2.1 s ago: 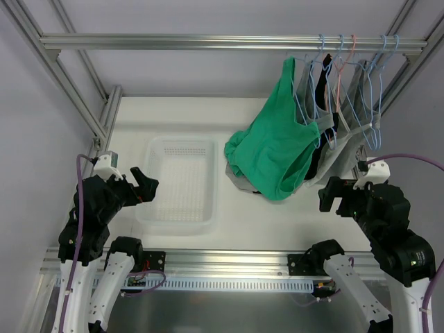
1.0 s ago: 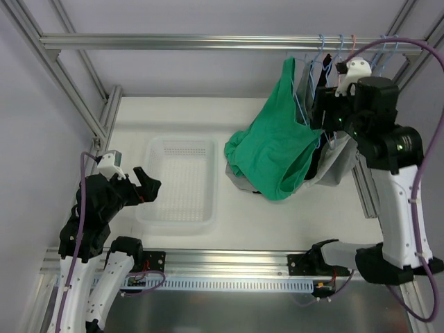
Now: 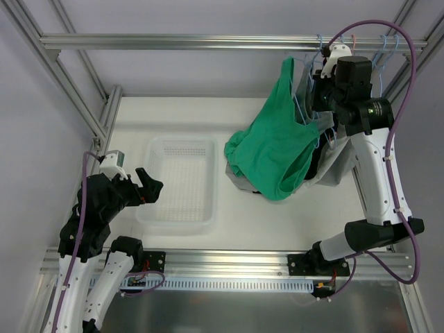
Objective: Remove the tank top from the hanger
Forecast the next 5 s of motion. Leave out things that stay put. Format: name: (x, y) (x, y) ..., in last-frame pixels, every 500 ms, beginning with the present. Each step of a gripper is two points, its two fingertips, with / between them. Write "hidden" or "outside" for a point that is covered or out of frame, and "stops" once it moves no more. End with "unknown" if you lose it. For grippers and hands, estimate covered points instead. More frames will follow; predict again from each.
green tank top: (273, 144) (274, 138) (279, 154) (286, 178) (291, 198) (289, 200) (287, 197) (281, 192) (278, 197) (274, 193) (273, 213)
blue wire hanger: (306, 89) (308, 78) (318, 108) (330, 154) (338, 191) (335, 197) (334, 201) (334, 205) (316, 133) (357, 87) (333, 113)
robot's left gripper: (138, 184)/(162, 182) (139, 184)/(163, 182) (140, 184)/(164, 182) (190, 165)/(209, 173) (276, 148)/(298, 169) (285, 143)/(302, 159) (282, 134)/(283, 135) (271, 129)/(272, 130) (276, 203)/(276, 203) (248, 213)/(248, 213) (247, 214)/(247, 214)
robot's right gripper: (311, 97)/(311, 97) (315, 87)/(315, 87) (317, 113)/(317, 113) (331, 173)/(331, 173) (354, 214)/(354, 214) (349, 220)/(349, 220) (344, 221)/(345, 221) (357, 261)/(357, 260) (315, 168)/(315, 168) (349, 147)/(349, 146) (326, 140)/(326, 140)

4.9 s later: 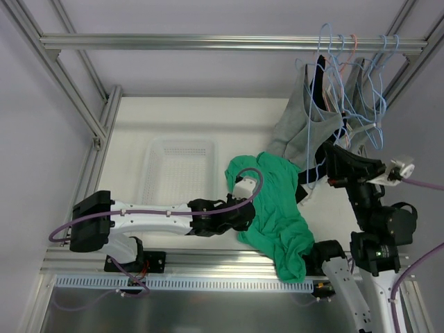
green tank top: (273, 213) (273, 213) (273, 213) (273, 213) (273, 213) (273, 213) (273, 213) (273, 213) (268, 206) (226, 161) (179, 122)
blue wire hanger: (334, 108) (320, 152) (306, 113) (285, 86) (277, 85) (270, 87) (279, 87) (270, 87) (276, 87) (273, 87) (270, 87)
robot's left gripper: (248, 215)/(248, 215) (222, 200)/(248, 208) (207, 193)/(232, 204) (205, 201)/(229, 213) (206, 206)/(229, 219) (239, 192)/(263, 206) (255, 194)/(276, 205) (260, 202)/(261, 202) (251, 175)/(251, 175) (218, 99)/(219, 99) (151, 26)/(153, 26)
robot's right gripper: (327, 141)/(327, 141) (325, 171)/(325, 171) (310, 121)/(310, 121) (283, 91)/(283, 91) (278, 97)/(278, 97) (292, 127)/(320, 124) (328, 178)/(358, 173) (319, 185)/(347, 178) (324, 188)/(353, 180) (328, 185)/(358, 178) (326, 181)/(356, 175)

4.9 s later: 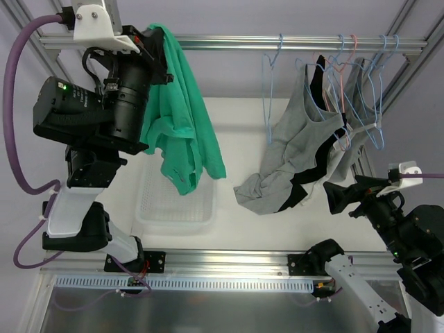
green tank top: (179, 118) (176, 152) (186, 165) (187, 176) stops
blue wire hanger: (268, 87) (279, 87) (268, 87) (277, 87) (272, 87) (270, 87) (278, 87) (271, 87) stops
gray tank top: (288, 151) (288, 151) (288, 151) (288, 151) (288, 151) (288, 151) (288, 151) (284, 150) (284, 151) (291, 168) (302, 199)
blue wire hanger: (327, 94) (327, 94) (327, 94) (327, 94) (327, 94) (327, 94) (325, 94) (317, 93) (319, 100) (332, 140) (350, 197)
robot's left gripper: (155, 27)/(156, 26) (157, 82)/(157, 82) (179, 127)/(179, 127) (177, 180)/(177, 180) (154, 177)/(175, 165) (145, 173)/(169, 172) (141, 196)/(166, 197) (142, 197)/(166, 198) (158, 189)/(180, 191) (232, 154)/(252, 173) (300, 145)/(320, 165)
robot's right gripper: (326, 181)/(356, 175) (321, 183)/(350, 176) (315, 185)/(343, 178) (314, 186)/(341, 178) (309, 178)/(337, 172) (322, 122)/(348, 119) (324, 101)/(331, 100) (320, 99)/(320, 99) (323, 100)/(323, 100) (340, 166)/(340, 166) (356, 220)/(356, 220)

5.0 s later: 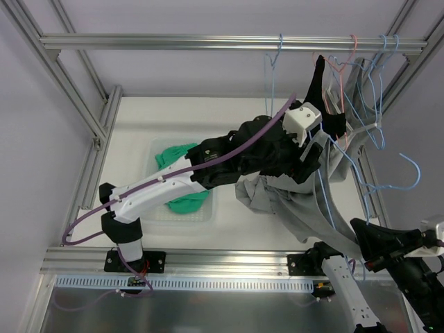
gray tank top: (302, 199) (301, 199) (293, 202) (285, 208) (273, 224) (267, 229) stops
blue wire hanger: (350, 197) (347, 203) (338, 208) (335, 204) (332, 144) (338, 133) (312, 130) (303, 90) (285, 87) (283, 89) (279, 89)
robot's left gripper: (299, 144)/(320, 164) (312, 151)/(312, 152) (275, 125)/(275, 125) (273, 138)/(273, 138) (284, 221)/(285, 222) (250, 196)/(254, 197) (221, 185)/(248, 193) (197, 186)/(224, 193) (196, 188)/(223, 195) (196, 189)/(223, 196) (225, 190)/(251, 202)
robot's right gripper: (355, 218)/(355, 218) (352, 225)/(352, 225) (337, 233)/(337, 233) (350, 249)/(350, 249) (322, 170)/(322, 170) (348, 164)/(348, 164) (311, 136)/(311, 136) (301, 90)/(301, 90) (283, 95)/(283, 95) (278, 102)/(286, 100) (306, 121)/(339, 116)

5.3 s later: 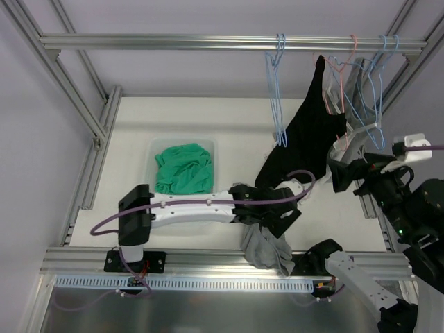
gray tank top: (266, 230) (259, 221) (252, 212) (233, 192) (200, 170) (173, 154) (178, 168) (178, 171) (177, 173) stops
robot's left gripper: (260, 206)/(281, 226) (256, 220)/(274, 237) (247, 219)/(248, 220) (229, 162)/(232, 163) (169, 132)/(171, 132) (169, 141)/(171, 141) (175, 160)/(177, 160) (172, 178)/(174, 178) (156, 163)/(180, 155) (147, 169)/(170, 169) (150, 198)/(172, 204)
robot's right gripper: (331, 158)/(364, 152) (317, 191)/(344, 176) (319, 203)/(346, 185) (320, 203)/(347, 184) (321, 202)/(348, 183) (313, 199)/(338, 180) (309, 200)/(334, 181) (304, 201)/(327, 182) (298, 190)/(321, 174) (320, 119)/(352, 115) (334, 95)/(350, 94)

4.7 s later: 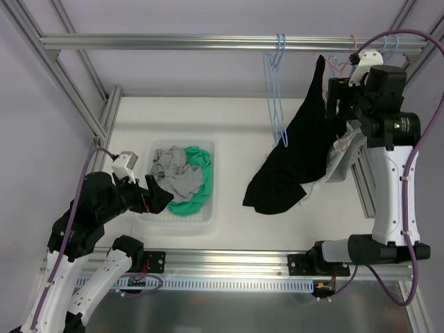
black tank top: (298, 151) (298, 151) (296, 151) (295, 157) (299, 188) (303, 213) (304, 216) (302, 216) (291, 212) (290, 218) (283, 237)
pink wire hanger: (336, 90) (336, 90) (335, 85) (336, 110) (342, 181) (355, 214) (356, 219) (351, 222) (336, 223) (334, 215) (325, 143)
robot's left gripper: (150, 190)/(173, 194) (151, 199)/(172, 204) (152, 199)/(173, 205) (158, 187)/(178, 192) (245, 158)/(265, 181) (313, 158)/(330, 180) (323, 163)/(330, 172) (318, 157)/(319, 158) (265, 138)/(266, 139) (266, 157)/(267, 157) (293, 241)/(293, 242)
robot's right gripper: (328, 105)/(354, 102) (333, 94)/(336, 94) (335, 87)/(336, 87) (335, 110)/(336, 110) (341, 194)/(341, 194) (355, 227)/(355, 227) (351, 230)/(351, 230) (345, 230)/(345, 230) (341, 235)/(341, 235) (341, 233)/(341, 233) (322, 165)/(322, 165)

